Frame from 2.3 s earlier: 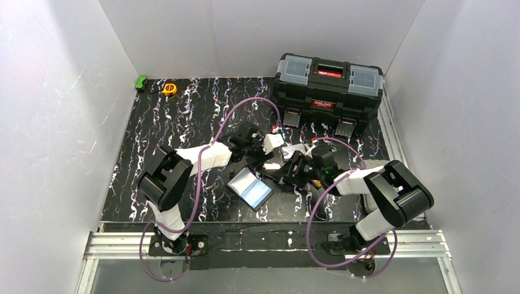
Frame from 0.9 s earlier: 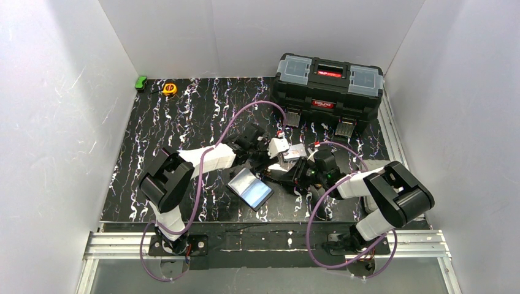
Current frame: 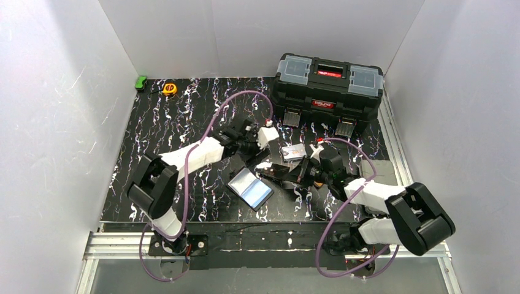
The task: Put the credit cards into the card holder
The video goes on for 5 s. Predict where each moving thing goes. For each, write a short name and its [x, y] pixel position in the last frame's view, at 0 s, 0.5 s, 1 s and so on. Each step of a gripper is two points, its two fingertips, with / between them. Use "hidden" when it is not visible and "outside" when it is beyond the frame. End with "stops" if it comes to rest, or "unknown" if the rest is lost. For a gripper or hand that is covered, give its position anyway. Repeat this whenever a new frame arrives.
black credit card: [277, 171] [270, 166] [267, 169] [265, 174] [265, 163] [268, 152] [270, 153] [271, 157] [273, 162] [276, 183] [277, 193]
left gripper: [262, 164]/[253, 165] [262, 167]/[248, 168] [261, 172]/[252, 174] [260, 175]/[254, 176] [260, 161]/[257, 163] [263, 149]/[261, 151] [261, 149]/[258, 151] [256, 154]/[251, 157] [252, 159]/[243, 162] [245, 178]/[233, 180] [242, 182]/[232, 183]
right gripper: [284, 172]/[284, 177] [278, 167]/[280, 172] [274, 169]/[276, 174] [271, 173]/[273, 177] [273, 170]/[274, 180] [273, 160]/[271, 169] [273, 157]/[272, 163] [274, 159]/[274, 165] [276, 162]/[277, 167] [276, 182]/[279, 185] [277, 191]/[280, 194]

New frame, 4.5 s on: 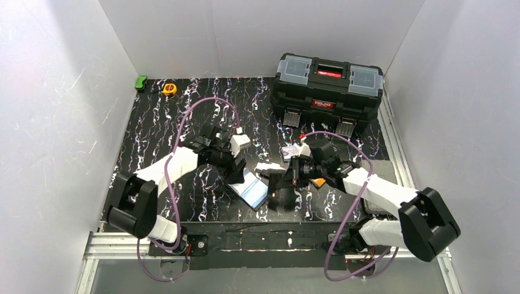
black credit card: [276, 186] [277, 193] [278, 201] [278, 202] [279, 203] [278, 202] [276, 200] [274, 199] [273, 197] [271, 195] [269, 194]
right gripper: [276, 184]/[279, 188] [277, 191]/[280, 194] [278, 198]/[281, 201] [279, 199]/[282, 202] [280, 200]/[283, 202] [280, 199]/[283, 201] [278, 197]/[281, 200] [277, 196]/[280, 199] [275, 194]/[278, 197] [274, 193]/[277, 196] [272, 191]/[275, 194]

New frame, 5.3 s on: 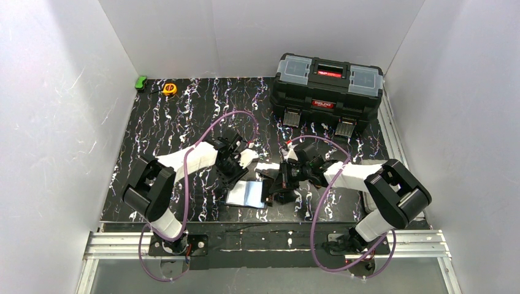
black credit card: [268, 192] [264, 189] [259, 186] [256, 184] stops
right gripper: [271, 190]/[275, 193] [266, 186]/[269, 190] [262, 183]/[264, 187] [258, 180]/[261, 184] stops

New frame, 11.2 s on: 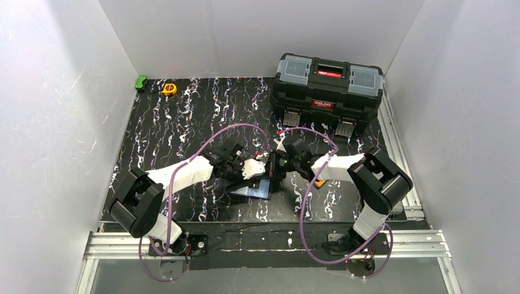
open card holder with blue sleeves: [250, 188] [251, 189] [251, 190] [250, 190] [251, 190] [251, 191] [252, 191] [257, 192] [261, 192] [264, 191] [267, 191]
black credit card: [255, 182] [254, 183] [253, 184] [253, 186] [252, 186] [252, 187] [253, 187] [257, 187] [261, 188] [265, 188] [268, 188]

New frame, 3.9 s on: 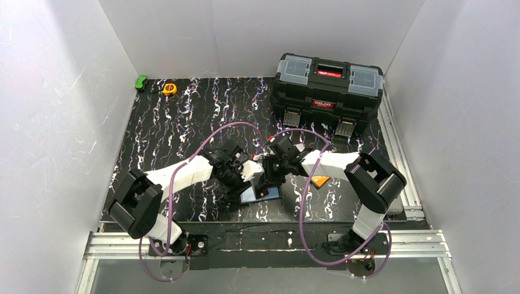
open card holder with blue sleeves: [261, 192] [264, 192] [267, 191] [270, 191] [273, 191] [275, 192] [275, 193] [273, 194] [271, 196] stops
black credit card: [261, 188] [264, 188] [267, 188] [271, 188] [274, 188] [275, 189] [276, 191] [275, 190] [272, 191] stops
left gripper: [249, 188]/[233, 197] [249, 189]/[234, 198] [250, 189]/[234, 199] [252, 188]/[235, 198] [254, 188]/[236, 197] [258, 188]/[237, 197] [258, 188]/[238, 198] [258, 189]/[238, 199] [256, 192]/[239, 201] [255, 195]/[241, 203] [254, 197]/[243, 205]
right gripper: [260, 184]/[264, 186] [263, 184]/[267, 186] [266, 184]/[270, 186] [269, 184]/[273, 186] [271, 184]/[276, 186] [273, 184]/[278, 186] [275, 187]/[279, 188] [274, 187]/[278, 188] [272, 188]/[276, 190] [271, 190]/[275, 192] [271, 192]/[275, 194]

